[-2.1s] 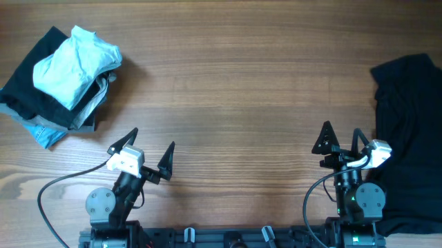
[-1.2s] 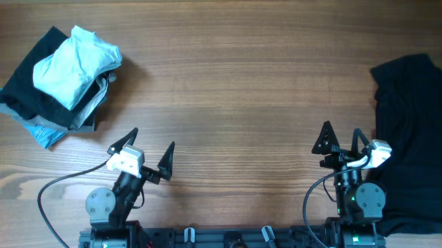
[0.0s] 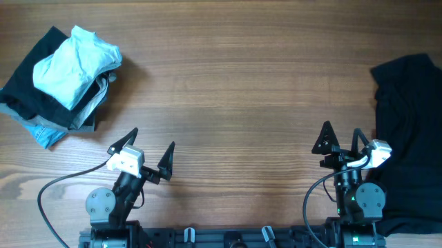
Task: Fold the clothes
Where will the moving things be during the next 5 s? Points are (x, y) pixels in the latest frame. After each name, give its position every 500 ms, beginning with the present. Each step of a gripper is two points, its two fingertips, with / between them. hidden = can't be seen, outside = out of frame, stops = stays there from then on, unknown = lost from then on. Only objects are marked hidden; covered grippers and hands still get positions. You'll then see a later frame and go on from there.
black t-shirt: (416, 146) (416, 146) (416, 146) (416, 146) (416, 146) (416, 146) (338, 137) (271, 128) (247, 118) (265, 114) (281, 115)
robot's left gripper: (138, 130)/(172, 143) (138, 129)/(172, 142) (138, 129)/(172, 142) (132, 90)/(165, 91) (131, 71)/(163, 70) (132, 74)/(164, 72) (129, 72)/(163, 72) (187, 77)/(197, 80) (194, 90)/(194, 90) (155, 77)/(174, 73) (205, 73)/(205, 73)
robot's right gripper: (327, 122)/(355, 129) (327, 122)/(355, 129) (329, 122)/(351, 130) (323, 93)/(357, 105) (369, 99)/(386, 113) (380, 102)/(380, 103) (188, 122)/(195, 120) (295, 63)/(310, 71) (320, 91)/(338, 100) (332, 127)/(332, 128) (367, 81)/(372, 86)

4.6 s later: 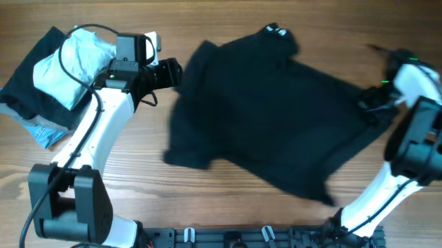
black t-shirt: (271, 114) (283, 115) (268, 115) (244, 113) (250, 111) (244, 106) (258, 103) (272, 101) stops
robot's left gripper: (159, 73)/(181, 70) (208, 82)/(208, 82) (151, 85)/(151, 85) (164, 79)/(190, 77) (170, 84)/(170, 84) (163, 88)/(183, 80) (158, 106)/(176, 103) (178, 156)/(198, 153) (197, 167)/(197, 167) (190, 157)/(190, 157) (188, 154)/(188, 154)
robot's right gripper: (362, 118)/(362, 119) (356, 83)/(361, 88) (345, 105)/(351, 110) (383, 113)/(385, 116) (336, 101)/(343, 107) (354, 90)/(354, 90) (365, 107)/(375, 121) (333, 163)/(345, 180) (340, 168)/(351, 189) (356, 156)/(366, 177) (370, 164)/(370, 165)

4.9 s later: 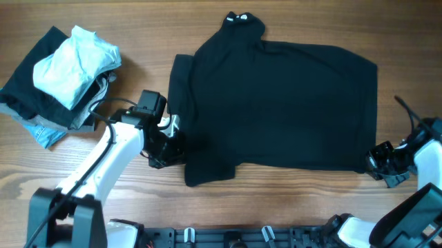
black t-shirt: (271, 101) (272, 94) (274, 87) (274, 85) (269, 87) (266, 107) stops
robot's left gripper: (188, 162)/(188, 162) (190, 109)/(190, 109) (194, 89)/(203, 87) (179, 117)/(197, 115) (179, 116)/(179, 116) (161, 139)/(178, 134) (187, 128)/(197, 127) (182, 126)/(189, 126) (206, 88)/(208, 88) (211, 124)/(214, 124) (226, 123)/(226, 123)
robot's right gripper: (365, 170)/(366, 170) (387, 135)/(387, 135) (371, 88)/(379, 104) (360, 135)/(374, 158) (362, 124)/(366, 131) (379, 139)/(390, 156) (378, 124)/(388, 142) stops

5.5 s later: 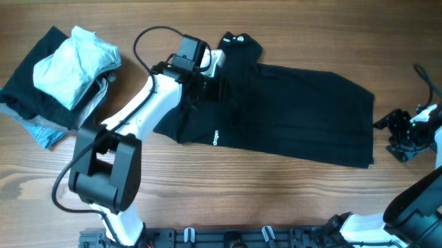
black t-shirt: (266, 107) (266, 107) (266, 107) (266, 107) (266, 107) (266, 107) (266, 107) (266, 107) (268, 110) (266, 112) (251, 121)
robot's left gripper: (221, 93)/(234, 94) (212, 119)/(224, 121) (209, 125)/(223, 127) (209, 125)/(223, 127) (209, 125)/(223, 127) (214, 128)/(220, 129) (245, 138)/(247, 138) (242, 84)/(249, 85) (198, 91)/(214, 93) (176, 128)/(194, 126) (155, 154)/(165, 149)
robot's right gripper: (373, 126)/(387, 146) (362, 141)/(365, 148) (367, 131)/(373, 145) (359, 139)/(360, 142) (361, 120)/(361, 120) (360, 138)/(364, 151) (363, 161)/(363, 161) (361, 156)/(364, 163) (378, 168)/(383, 181) (405, 130)/(414, 151) (402, 117)/(411, 136)

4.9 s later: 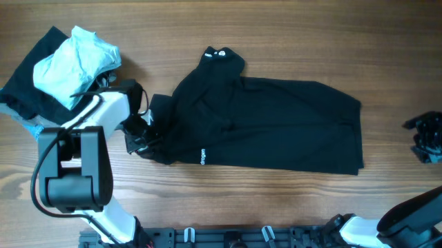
black t-shirt: (251, 121) (251, 121) (251, 121) (251, 121) (252, 115) (252, 121) (251, 126) (256, 127) (264, 127) (273, 126) (265, 126)
robot's left gripper: (159, 155)/(165, 153) (178, 68)/(190, 66) (185, 44)/(204, 45) (206, 54)/(219, 55) (204, 25)/(204, 25) (197, 70)/(197, 70) (177, 112)/(179, 112) (178, 105)/(188, 105) (174, 106)/(195, 106) (161, 100)/(185, 102) (157, 98)/(183, 100)
robot's right gripper: (404, 126)/(413, 147) (364, 72)/(378, 81) (348, 87)/(358, 94) (332, 94)/(341, 99) (340, 101)/(340, 101) (354, 100)/(354, 100) (353, 137)/(354, 137) (343, 126)/(369, 143) (332, 128)/(349, 147) (370, 128)/(371, 129) (301, 118)/(303, 118)

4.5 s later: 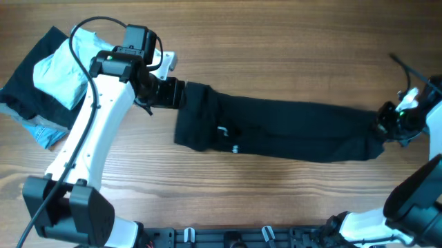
black t-shirt: (273, 126) (265, 126) (257, 125) (249, 125) (249, 125) (249, 125) (249, 124) (249, 123) (251, 124) (257, 126) (263, 128)
robot's right gripper: (370, 128)/(371, 129) (301, 118)/(303, 118) (292, 108)/(309, 112) (280, 134)/(280, 134) (270, 127)/(281, 128) (285, 108)/(293, 111) (270, 101)/(279, 107) (254, 101)/(263, 105) (299, 136)/(318, 148) (334, 136)/(345, 145) (285, 119)/(287, 120)

